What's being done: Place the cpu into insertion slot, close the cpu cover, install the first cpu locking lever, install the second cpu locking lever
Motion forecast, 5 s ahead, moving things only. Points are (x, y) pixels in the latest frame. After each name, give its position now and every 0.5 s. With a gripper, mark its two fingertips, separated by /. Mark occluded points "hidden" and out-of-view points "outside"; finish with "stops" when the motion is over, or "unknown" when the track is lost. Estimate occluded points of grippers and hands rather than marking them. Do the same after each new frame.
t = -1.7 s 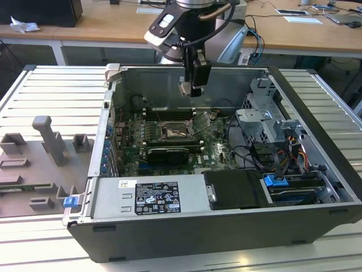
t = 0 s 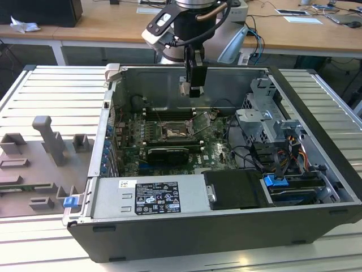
silver CPU chip: (192, 88) (192, 89) (192, 90) (191, 93) (190, 98) (189, 102) (187, 106) (186, 109) (184, 111) (183, 114) (182, 115)
gripper: (194, 98)/(191, 86) (194, 98)/(192, 86) (193, 99)/(192, 86) (192, 102)/(191, 90) (192, 106)/(189, 94) (191, 110)/(188, 98) (190, 114)/(187, 102) (188, 118)/(185, 105) (186, 120)/(183, 108) (185, 122)/(183, 110) (184, 124)/(182, 112)

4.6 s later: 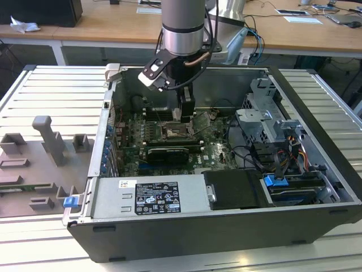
silver CPU chip: (183, 114) (182, 115) (181, 116) (181, 116) (181, 117) (181, 117) (180, 118) (179, 121) (178, 124) (177, 126) (177, 127)
gripper: (185, 123)/(183, 111) (184, 124)/(182, 112) (184, 125)/(181, 113) (184, 125)/(181, 113) (183, 126)/(181, 114) (182, 126)/(180, 114) (182, 127)/(179, 115) (180, 131)/(178, 119) (179, 132)/(178, 120) (179, 134)/(177, 122) (178, 135)/(177, 123)

